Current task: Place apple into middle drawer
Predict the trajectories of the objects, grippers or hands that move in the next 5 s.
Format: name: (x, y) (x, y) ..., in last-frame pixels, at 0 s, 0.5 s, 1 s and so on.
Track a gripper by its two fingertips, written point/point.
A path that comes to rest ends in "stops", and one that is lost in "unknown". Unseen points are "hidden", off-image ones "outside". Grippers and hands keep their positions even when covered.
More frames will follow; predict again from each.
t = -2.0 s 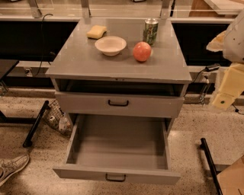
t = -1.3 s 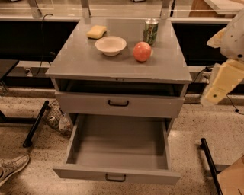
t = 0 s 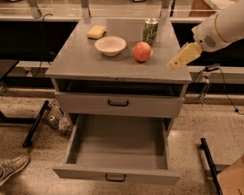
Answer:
red apple: (142, 52) (142, 52) (142, 52) (142, 52) (142, 52) (142, 52) (140, 53) (143, 52) (149, 49) (153, 49) (150, 66)
robot gripper with yellow fingers: (169, 68)/(192, 30) (155, 72)/(180, 37) (143, 72)/(168, 41) (135, 68)/(158, 42) (131, 64)/(151, 42) (128, 60)/(144, 43) (129, 55)/(136, 46) (132, 55)/(140, 45) (138, 52)/(146, 41) (143, 53)/(151, 41) (139, 71)/(147, 57)

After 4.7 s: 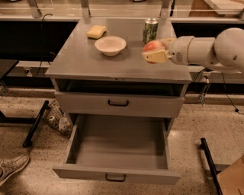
red apple: (154, 52) (148, 73) (135, 100) (133, 104) (132, 107) (131, 122) (130, 128) (128, 130) (125, 133) (122, 136) (119, 138)
robot gripper with yellow fingers: (143, 56)/(151, 43) (137, 79)/(145, 64) (125, 108)/(132, 91) (123, 111)/(131, 95) (122, 113)/(130, 97) (121, 127)/(128, 113) (120, 133)/(127, 120) (119, 135)/(126, 123) (117, 137)/(123, 126) (114, 139)/(120, 129) (111, 141)/(117, 132)

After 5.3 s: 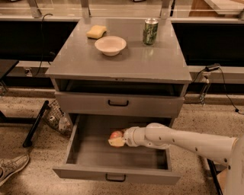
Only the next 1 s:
red apple: (117, 139) (115, 142) (111, 151)
robot gripper with yellow fingers: (109, 142)/(116, 132) (109, 144)/(120, 132) (112, 150)/(135, 132)

